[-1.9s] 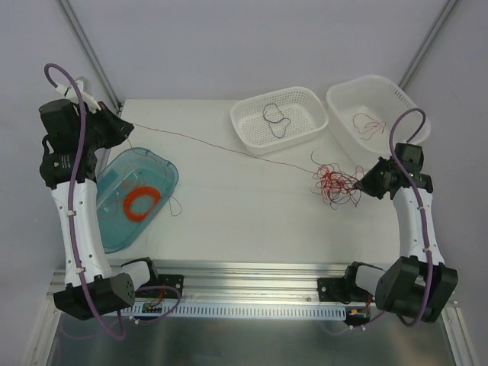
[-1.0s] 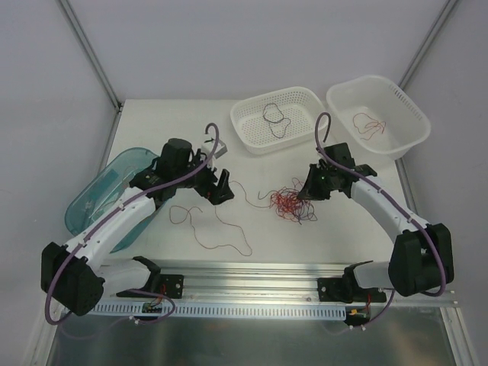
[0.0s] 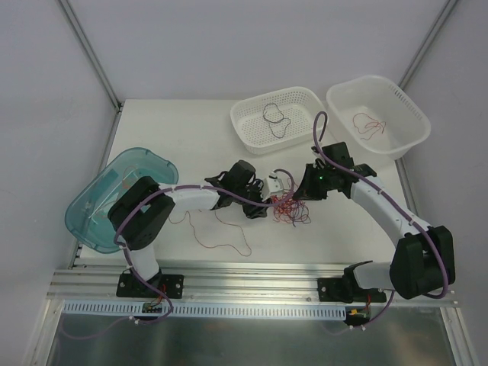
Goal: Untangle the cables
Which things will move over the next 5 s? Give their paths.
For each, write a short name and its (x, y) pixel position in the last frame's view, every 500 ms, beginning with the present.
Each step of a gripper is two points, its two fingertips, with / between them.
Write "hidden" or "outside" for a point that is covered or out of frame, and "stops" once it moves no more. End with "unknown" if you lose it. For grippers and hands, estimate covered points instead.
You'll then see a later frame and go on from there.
long red cable: (233, 217) (233, 215) (227, 209) (216, 199) (212, 205) (209, 213) (207, 212) (183, 208) (185, 207) (200, 209) (208, 230)
tangle of red-orange cables: (291, 207) (286, 201) (291, 192) (295, 197) (292, 200) (288, 202) (290, 204) (336, 183) (343, 183) (328, 191) (326, 190)
black cable: (291, 207) (287, 202) (282, 192) (291, 198) (289, 202) (285, 205) (287, 207) (330, 183) (337, 183) (329, 187) (327, 183)
dark purple cable: (294, 210) (288, 206) (286, 195) (294, 202) (292, 206) (289, 208) (291, 210) (335, 188) (339, 189) (330, 192) (329, 190)
robot's left gripper: (265, 207)/(267, 215) (262, 197)/(263, 197) (217, 171)/(217, 171) (188, 152)/(188, 152) (210, 173)/(211, 173) (208, 177)/(209, 178) (196, 176)/(197, 176) (140, 150)/(141, 150) (151, 154)/(152, 154) (203, 148)/(203, 148) (199, 193)/(200, 193)
robot's right gripper: (295, 197)/(295, 197) (305, 196)/(305, 196) (318, 198)/(318, 198) (326, 198)/(329, 200) (302, 179)/(322, 181) (278, 185)/(297, 181) (291, 185)/(291, 185) (367, 165)/(367, 165) (356, 172)/(356, 172) (318, 168)/(340, 175) (280, 194)/(302, 191)

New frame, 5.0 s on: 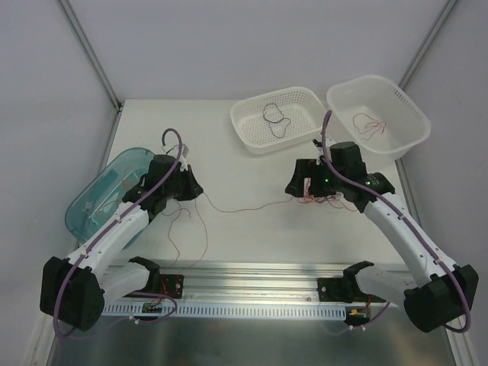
long red cable: (207, 229) (215, 250) (215, 250) (215, 250) (215, 250) (215, 250) (221, 240) (230, 227) (236, 219) (239, 215) (246, 195)
robot's left gripper: (201, 189)/(202, 189) (176, 203)/(201, 199) (171, 218)/(197, 214) (167, 223)/(193, 219) (164, 225)/(190, 220) (174, 230)/(186, 227) (192, 226)/(193, 226) (216, 207)/(216, 207) (227, 202)/(227, 202) (231, 203)/(231, 202) (232, 201)/(234, 201)
robot's right gripper: (286, 190)/(308, 188) (261, 208)/(282, 201) (259, 208)/(280, 201) (254, 218)/(274, 212) (245, 228)/(264, 223) (245, 237)/(252, 235) (243, 234)/(243, 234) (231, 203)/(231, 203) (226, 196)/(227, 197) (225, 190)/(228, 191) (226, 189)/(226, 189)

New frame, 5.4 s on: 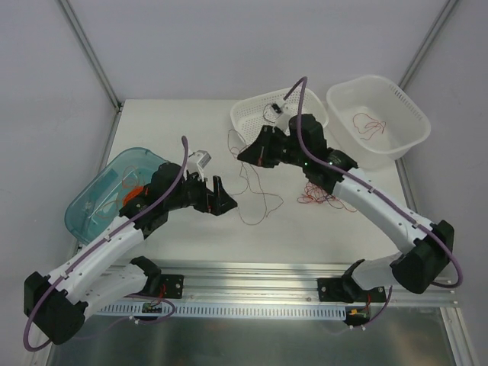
long red cable: (252, 180) (304, 120) (381, 82) (384, 85) (377, 106) (371, 119) (367, 121) stops
tangle of red-orange cables: (325, 190) (325, 190) (325, 190) (325, 190) (325, 190) (325, 190) (325, 190) (319, 193) (291, 206) (274, 213) (274, 213)
black cable: (327, 181) (327, 181) (327, 181) (327, 181) (327, 181) (327, 181) (327, 181) (321, 185) (293, 199) (276, 205) (276, 204)
dark purple cable: (329, 187) (329, 187) (329, 187) (329, 187) (329, 187) (329, 187) (329, 187) (322, 190) (295, 205) (278, 213) (278, 212)
robot's left gripper: (219, 196)/(237, 203) (206, 199)/(227, 209) (202, 205)/(225, 212) (203, 208)/(227, 212) (205, 209)/(228, 213) (206, 211)/(229, 215) (207, 210)/(229, 215) (205, 217)/(227, 219) (205, 219)/(227, 219) (212, 215)/(234, 216) (243, 205)/(265, 209)
robot's right gripper: (239, 156)/(239, 156) (305, 88)/(305, 88) (393, 28)/(393, 28) (402, 50)/(402, 50) (376, 107)/(376, 107) (367, 131)/(370, 133) (368, 105)/(388, 114) (317, 170)/(335, 178) (260, 211)/(272, 210) (266, 195)/(279, 192) (282, 196)/(289, 196)

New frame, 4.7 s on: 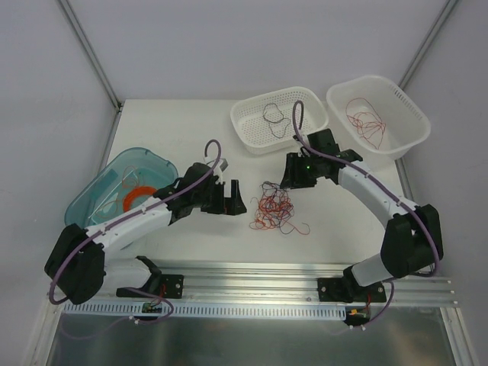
tangle of red-orange cables: (274, 213) (274, 213) (274, 213) (262, 209) (232, 207) (210, 218) (202, 225) (203, 227) (205, 228) stops
black cable: (275, 204) (277, 204) (278, 204) (276, 193) (272, 172) (279, 166) (304, 144) (296, 168) (287, 193) (281, 211) (281, 211)
dark purple cable: (278, 212) (278, 212) (278, 212) (268, 207) (237, 198) (219, 206) (211, 211) (213, 213) (215, 216) stops
robot's left gripper: (224, 207)/(246, 210) (248, 204)/(271, 208) (254, 194)/(277, 197) (253, 192)/(264, 193) (230, 194)/(232, 194) (205, 207)/(208, 207) (193, 213)/(201, 212) (192, 214)/(199, 214) (202, 215)/(216, 216) (201, 206)/(218, 210) (199, 208)/(214, 211)
robot's right gripper: (281, 187)/(290, 187) (283, 195)/(286, 195) (284, 190)/(284, 190) (287, 178)/(287, 178) (321, 154)/(321, 154) (356, 138)/(356, 138) (411, 86)/(411, 86) (343, 151)/(344, 152) (302, 201)/(320, 200) (270, 212)/(284, 207) (256, 212)/(267, 206)

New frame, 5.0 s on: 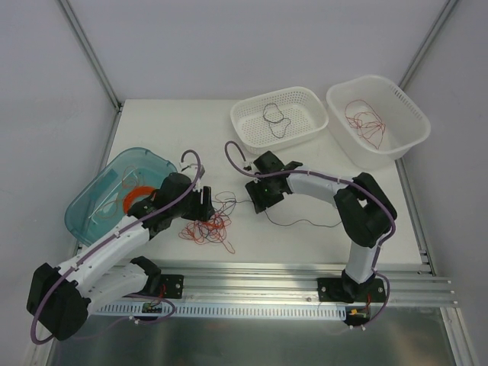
tangle of red-orange cables: (207, 230) (207, 230) (207, 230) (205, 229) (199, 228) stops
black cable: (281, 211) (283, 211) (295, 208) (314, 192) (346, 166) (337, 176) (306, 209) (300, 216) (299, 213) (296, 200) (293, 151)
dark purple cable: (217, 217) (218, 217) (227, 213) (234, 211) (230, 220) stops
robot's left gripper: (199, 207)/(213, 211) (199, 209)/(215, 212) (199, 223)/(208, 223) (195, 222)/(198, 222) (185, 221)/(187, 221) (191, 211)/(196, 210) (190, 206)/(203, 205) (189, 206)/(206, 206) (187, 208)/(205, 211) (184, 208)/(202, 212) (183, 207)/(202, 211)
robot's right gripper: (257, 211)/(267, 206) (266, 206)/(266, 206) (298, 199)/(298, 199) (353, 161)/(353, 161) (387, 118)/(387, 118) (344, 151)/(344, 151) (322, 214)/(323, 215) (307, 214)/(329, 221) (302, 222)/(323, 225) (310, 215)/(310, 215) (305, 142)/(305, 142)

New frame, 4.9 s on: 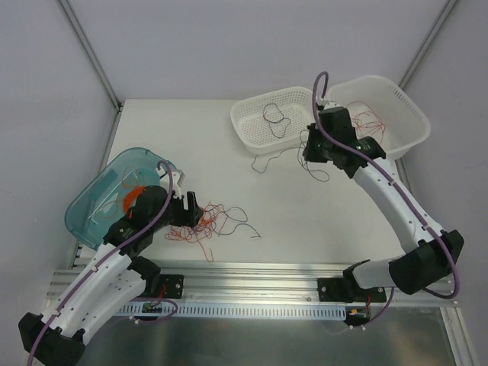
black cable: (296, 157) (277, 112) (281, 117) (286, 122) (289, 121) stops
dark purple cable: (230, 223) (230, 223) (230, 223) (230, 223) (230, 223) (230, 223) (230, 223) (230, 221) (239, 206) (288, 163) (351, 116)
robot's left gripper: (183, 207)/(202, 211) (183, 207)/(202, 211) (182, 206)/(201, 210) (182, 209)/(201, 212) (184, 214)/(204, 216) (189, 218)/(208, 219) (193, 221)/(212, 221) (194, 224)/(213, 222) (196, 227)/(211, 224) (201, 226)/(209, 225) (201, 225)/(212, 223)
robot's right gripper: (305, 154)/(306, 154) (293, 95)/(293, 95) (292, 82)/(292, 82) (279, 93)/(296, 100) (255, 147)/(273, 146) (241, 210)/(254, 203) (236, 216)/(245, 208) (237, 209)/(240, 206) (255, 199)/(255, 199) (318, 137)/(318, 137) (358, 114)/(358, 114)

